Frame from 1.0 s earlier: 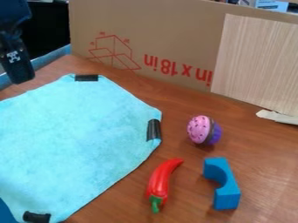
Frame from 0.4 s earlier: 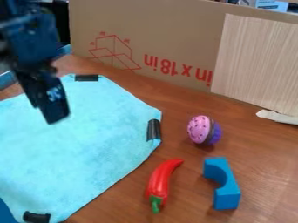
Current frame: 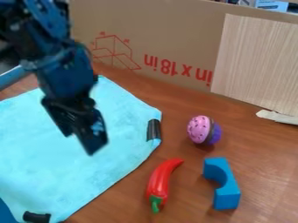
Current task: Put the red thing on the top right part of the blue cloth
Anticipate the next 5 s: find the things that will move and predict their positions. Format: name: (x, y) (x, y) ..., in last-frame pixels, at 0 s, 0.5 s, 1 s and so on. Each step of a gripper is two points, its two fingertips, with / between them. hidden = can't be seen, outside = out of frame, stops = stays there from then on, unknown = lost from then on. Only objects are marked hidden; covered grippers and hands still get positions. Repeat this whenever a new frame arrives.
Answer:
red toy chili pepper: (162, 182) (162, 182) (162, 182) (164, 182) (166, 182) (164, 177) (142, 151) (122, 107) (109, 103) (110, 114) (110, 125)
black robot gripper: (69, 134)/(96, 149) (95, 154)/(128, 172) (115, 169)/(150, 188) (127, 176)/(157, 192) (139, 182)/(164, 196) (143, 183)/(165, 194) (119, 158)/(142, 167) (107, 116)/(129, 116) (95, 113)/(117, 111) (93, 113)/(121, 112) (91, 112)/(125, 114)

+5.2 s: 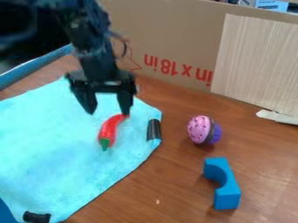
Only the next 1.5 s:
black robot gripper: (91, 112)/(126, 114) (68, 67)/(102, 70) (48, 34)/(81, 33) (48, 34)/(81, 33)

